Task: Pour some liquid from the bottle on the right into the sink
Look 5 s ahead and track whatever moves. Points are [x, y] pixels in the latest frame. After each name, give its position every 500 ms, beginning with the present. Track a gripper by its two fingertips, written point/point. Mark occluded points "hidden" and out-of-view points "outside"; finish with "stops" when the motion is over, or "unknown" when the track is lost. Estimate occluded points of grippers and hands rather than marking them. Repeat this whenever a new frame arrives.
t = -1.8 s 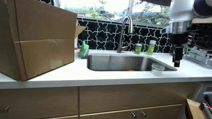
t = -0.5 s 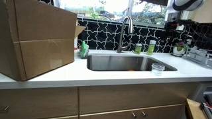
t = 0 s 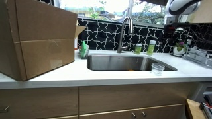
gripper: [171, 46]/[162, 47] [174, 52]/[164, 51] [171, 52]/[162, 50] [170, 53]/[161, 51] [170, 55]/[162, 52] [169, 54]/[162, 51] [163, 53]/[157, 50] [157, 52]/[152, 49] [154, 52]/[150, 48] [151, 52]/[148, 48] [149, 52]/[147, 49]

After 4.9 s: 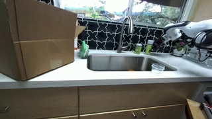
tall green bottle with white cap: [149, 47] [149, 47] [153, 47] [155, 46] [156, 41] [156, 38] [155, 37] [153, 32] [151, 25] [148, 22] [146, 20]
gripper: [150, 52]/[147, 49] [149, 52]/[147, 50] [154, 51]/[151, 49] [158, 50]/[154, 48] [159, 44]/[154, 43] [159, 40]/[153, 39] [159, 40]/[153, 39] [157, 34]/[151, 34] [155, 26]/[149, 26] [152, 21]/[146, 21] [151, 18]/[145, 19]

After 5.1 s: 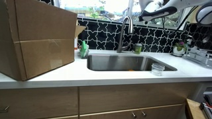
tall green bottle with white cap: [145, 20] [147, 20] [147, 19] [146, 18] [146, 17] [146, 17] [146, 17] [145, 17] [146, 19] [147, 22] [150, 29]
gripper: [151, 18]/[145, 19] [154, 18]/[148, 19] [155, 18]/[149, 19] [155, 17]/[149, 18] [152, 16]/[146, 17] [152, 15]/[145, 16] [151, 13]/[145, 15] [151, 13]/[145, 15] [151, 15]/[145, 16] [152, 19]/[146, 20] [155, 28]/[149, 28]

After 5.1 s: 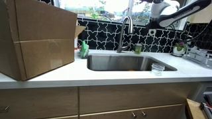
tall green bottle with white cap: [151, 30] [151, 35] [151, 37] [153, 40] [157, 42] [157, 42] [158, 44] [156, 45] [153, 46] [150, 47] [151, 48]
gripper: [155, 30]/[149, 30] [154, 36]/[149, 36] [154, 36]/[148, 36] [156, 42]/[150, 42] [160, 45]/[154, 44] [160, 47]/[154, 45] [161, 48]/[155, 47] [159, 50]/[155, 48] [152, 50]/[150, 49] stops

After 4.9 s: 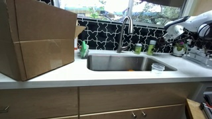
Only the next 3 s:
gripper: [152, 51]/[150, 50] [157, 52]/[154, 51] [166, 49]/[161, 49] [171, 36]/[163, 35] [171, 29]/[161, 28] [169, 30]/[159, 28] [168, 30]/[159, 29]

